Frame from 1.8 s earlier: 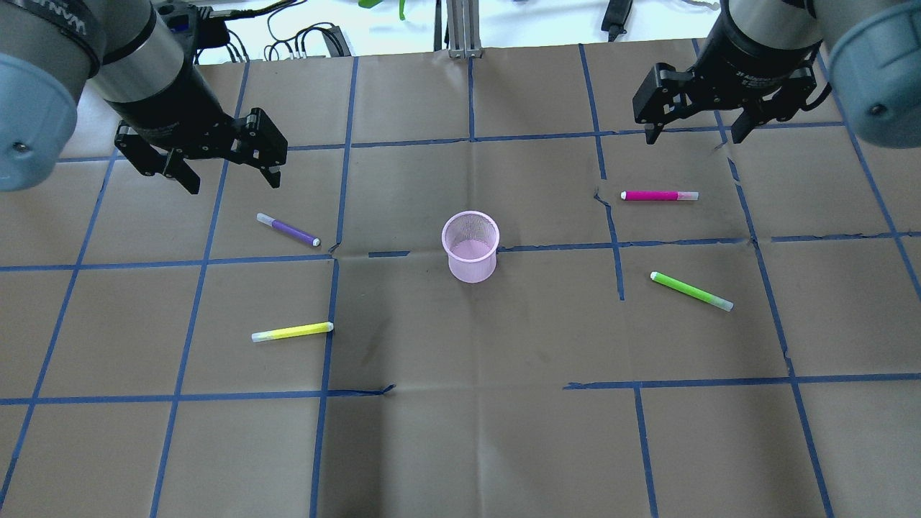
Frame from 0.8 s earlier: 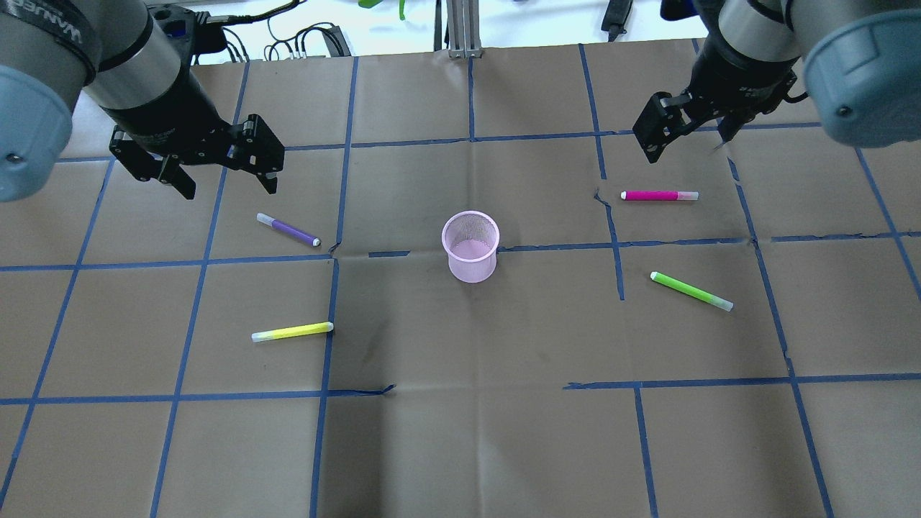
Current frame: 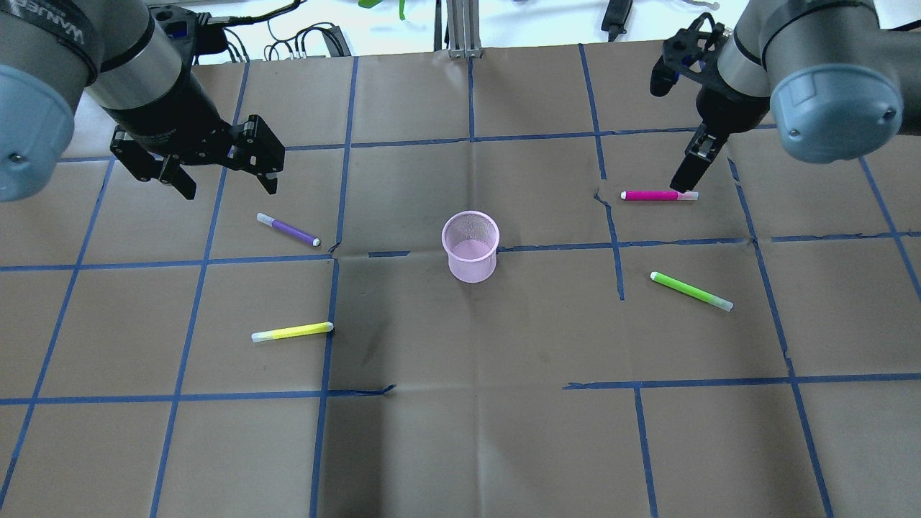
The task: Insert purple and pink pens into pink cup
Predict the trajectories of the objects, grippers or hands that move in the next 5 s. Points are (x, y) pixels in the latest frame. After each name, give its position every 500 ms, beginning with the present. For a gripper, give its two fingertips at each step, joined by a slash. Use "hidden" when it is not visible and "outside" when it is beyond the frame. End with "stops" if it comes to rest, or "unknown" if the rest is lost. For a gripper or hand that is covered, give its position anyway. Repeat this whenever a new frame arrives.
pink pen: (659, 196) (659, 196) (659, 196) (659, 196) (659, 196) (659, 196) (659, 196) (659, 194) (659, 192) (659, 191) (639, 162)
robot's left gripper: (197, 194)/(271, 189) (186, 196)/(261, 191) (168, 201)/(241, 179) (168, 189)/(230, 151) (178, 196)/(225, 150) (210, 201)/(246, 158) (251, 212)/(279, 174) (272, 234)/(298, 198) (274, 249)/(299, 213) (277, 252)/(301, 215) (277, 244)/(300, 206)
robot's right gripper: (683, 195)/(701, 149) (676, 205)/(684, 159) (654, 207)/(653, 161) (643, 199)/(640, 155) (638, 203)/(636, 164) (638, 199)/(636, 175) (637, 199)/(635, 178) (636, 196)/(635, 183) (637, 195)/(636, 183) (636, 195)/(636, 184) (636, 174)/(636, 165)

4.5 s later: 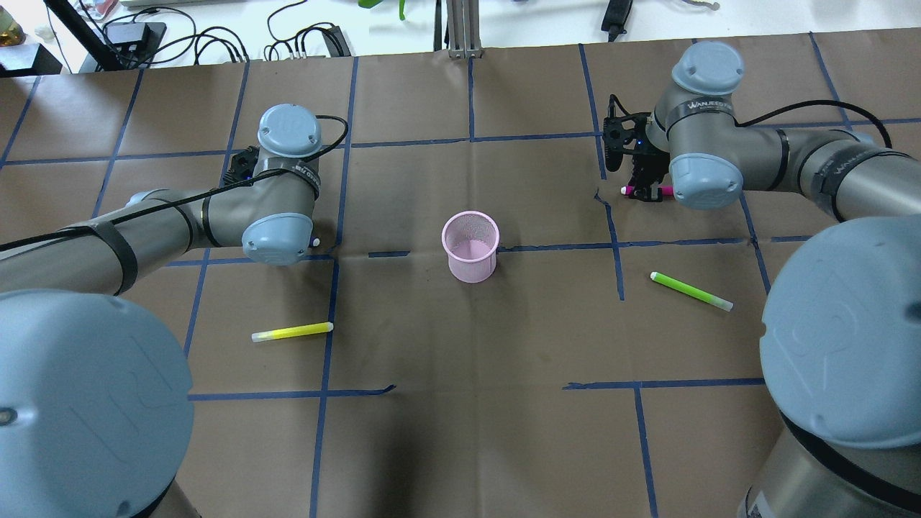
pink pen: (659, 191) (639, 162) (599, 134) (522, 123) (474, 136) (465, 166) (457, 197) (453, 216) (454, 226) (455, 235) (458, 239)
purple pen: (288, 230) (288, 230) (288, 230) (288, 230) (287, 229) (284, 226) (281, 223) (268, 215) (248, 202) (237, 187) (235, 179)
robot's left gripper: (277, 252)/(301, 215) (277, 244)/(300, 206) (278, 249)/(301, 211) (276, 247)/(299, 211) (280, 242)/(295, 218) (284, 236)/(291, 226) (283, 233)/(288, 226) (266, 220)/(272, 213) (245, 207)/(252, 199) (233, 192)/(241, 183) (235, 185)/(243, 175)
robot's right gripper: (636, 195)/(636, 184) (636, 174)/(636, 165) (580, 132)/(581, 122) (491, 123)/(492, 111) (449, 144)/(449, 131) (446, 189)/(446, 177) (436, 204)/(436, 192) (433, 213)/(433, 202) (435, 226)/(434, 215) (437, 236)/(437, 225) (442, 238)/(442, 227)

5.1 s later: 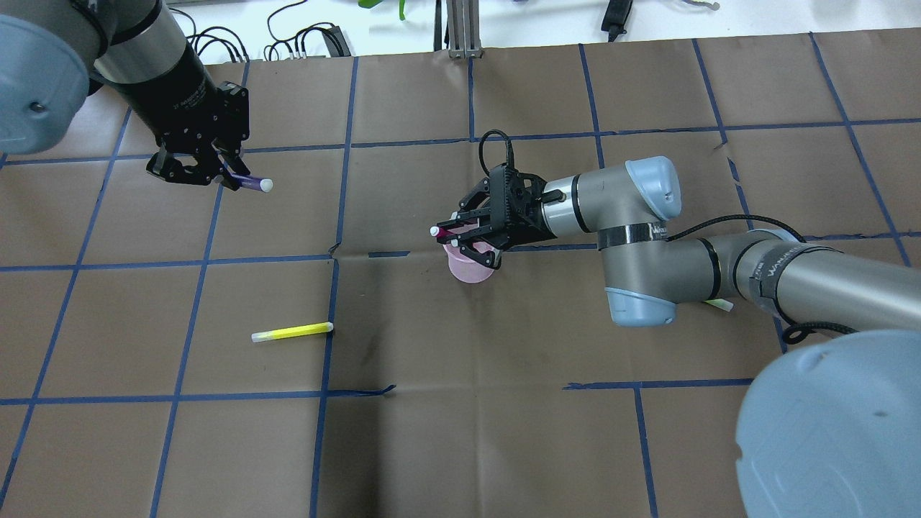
purple pen: (235, 178) (242, 175) (242, 173) (265, 179) (288, 184) (377, 190) (485, 196) (500, 210) (494, 226) (486, 235) (477, 237)
robot's left gripper: (237, 185)/(244, 175) (242, 181)/(247, 170) (242, 180)/(244, 169) (251, 185)/(252, 174) (318, 194)/(318, 184) (425, 191)/(424, 181) (498, 198)/(496, 189) (505, 224)/(504, 215) (496, 233)/(495, 224) (488, 239)/(487, 227) (471, 238)/(467, 198)
robot's right gripper: (442, 238)/(443, 227) (452, 243)/(455, 199) (477, 213)/(486, 160) (557, 165)/(590, 123) (662, 149)/(732, 137) (672, 118)/(754, 127) (652, 128)/(732, 136) (653, 139)/(733, 146) (653, 140)/(733, 148) (663, 137)/(745, 144) (665, 132)/(747, 140)

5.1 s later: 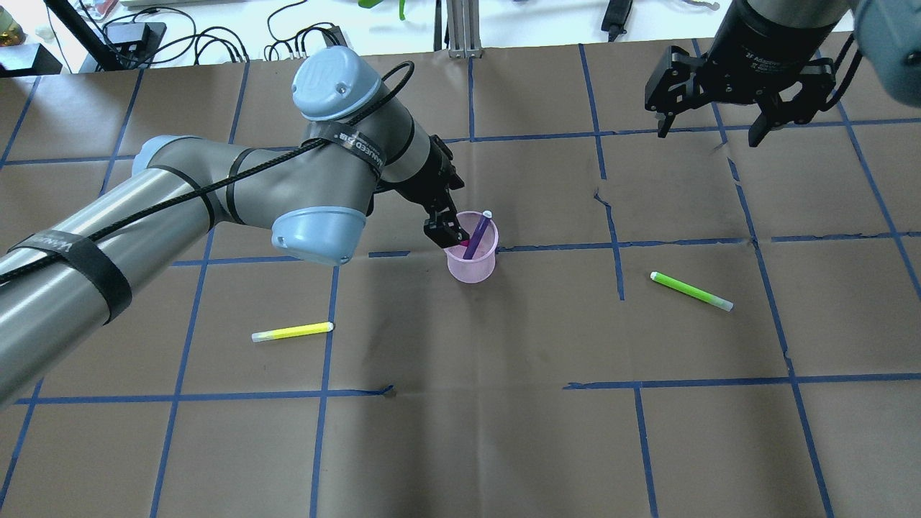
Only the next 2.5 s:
robot's left gripper: (464, 236)/(459, 191) (367, 209)/(388, 153) (277, 184)/(331, 143) (254, 195)/(322, 187) (234, 203)/(303, 200) (197, 193)/(272, 191)

